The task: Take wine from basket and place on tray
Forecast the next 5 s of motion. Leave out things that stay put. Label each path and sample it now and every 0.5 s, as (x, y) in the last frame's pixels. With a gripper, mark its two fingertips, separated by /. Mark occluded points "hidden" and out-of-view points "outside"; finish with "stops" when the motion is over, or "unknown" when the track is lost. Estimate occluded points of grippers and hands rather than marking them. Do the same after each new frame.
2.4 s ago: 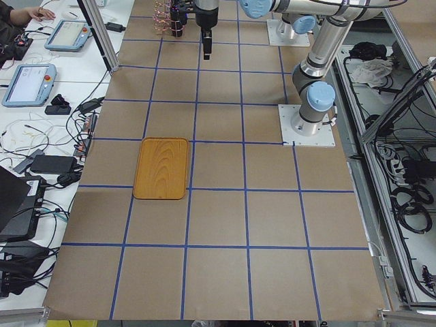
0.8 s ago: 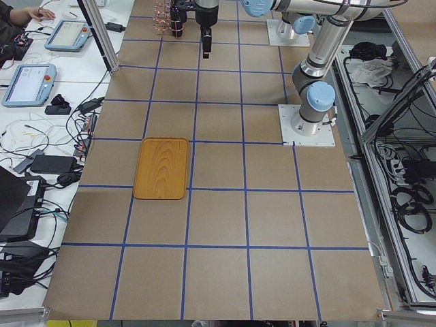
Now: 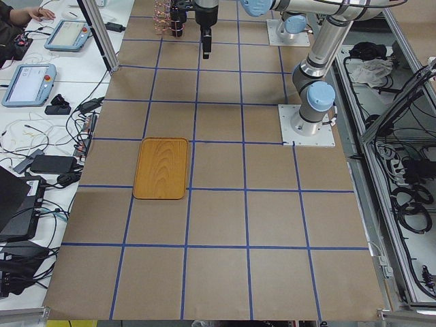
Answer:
robot's left gripper: (206, 59)/(204, 44) (206, 61)/(204, 46) (207, 61)/(207, 47) (203, 63)/(203, 49) (201, 62)/(201, 48) (202, 59)/(203, 45) (204, 58)/(205, 44) (207, 58)/(207, 44) (208, 60)/(208, 46) (209, 61)/(209, 46) (208, 69)/(208, 54)
robot's right gripper: outside outside outside outside outside outside outside outside (210, 2)/outside (209, 23)/(210, 19) (210, 37)/(212, 33)

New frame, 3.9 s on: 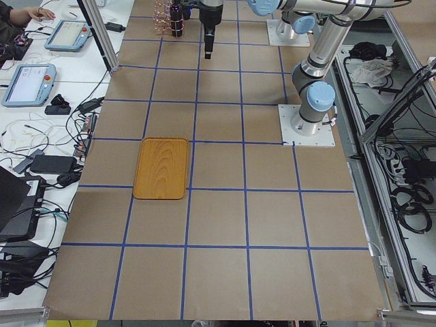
dark wine bottle: hidden hidden hidden (211, 67) (214, 74) (215, 79) stops
robot's left gripper: (208, 59)/(208, 45) (210, 61)/(209, 46) (208, 67)/(208, 52) (208, 72)/(208, 56) (207, 72)/(208, 57) (207, 73)/(208, 57) (208, 72)/(208, 57) (207, 68)/(208, 52) (211, 53)/(212, 38) (217, 52)/(219, 38) (219, 58)/(221, 45)
robot's right gripper: outside (209, 19)/(211, 15) (209, 35)/(211, 31) (213, 49)/(215, 45) (218, 62)/(220, 58) (217, 63)/(220, 59) (216, 63)/(221, 54) (213, 37)/(219, 26) (210, 2)/outside outside outside

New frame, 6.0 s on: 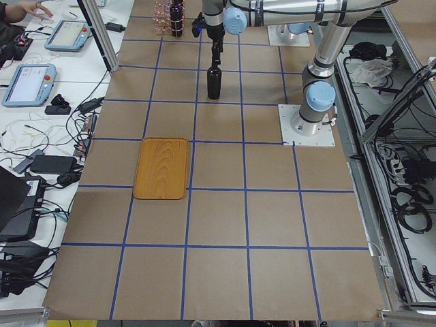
dark wine bottle: (214, 80) (214, 80) (213, 80) (213, 80) (214, 80) (214, 80) (214, 80) (212, 80) (207, 79) (195, 94) (179, 116)
robot's left gripper: (219, 64)/(221, 53) (219, 66)/(221, 56) (219, 65)/(220, 60) (219, 63)/(220, 62) (218, 65)/(220, 56) (214, 65)/(216, 54) (216, 66)/(217, 57) (216, 65)/(217, 59) (213, 63)/(214, 59) (198, 62)/(199, 58) (178, 90)/(180, 85)

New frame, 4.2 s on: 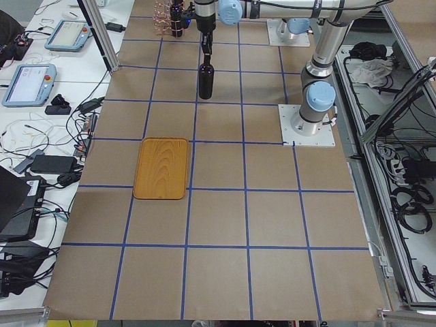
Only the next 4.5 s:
dark wine bottle: (206, 79) (190, 101) (174, 123) (163, 138) (159, 147) (154, 155) stops
robot's left gripper: (209, 60)/(210, 56) (191, 69)/(192, 64) (173, 103)/(175, 97) (160, 130)/(163, 123) (156, 140)/(159, 133) (155, 143)/(160, 132) (159, 128)/(167, 110) (174, 89)/(178, 72) (188, 55)/(190, 40) (201, 50)/(202, 35)

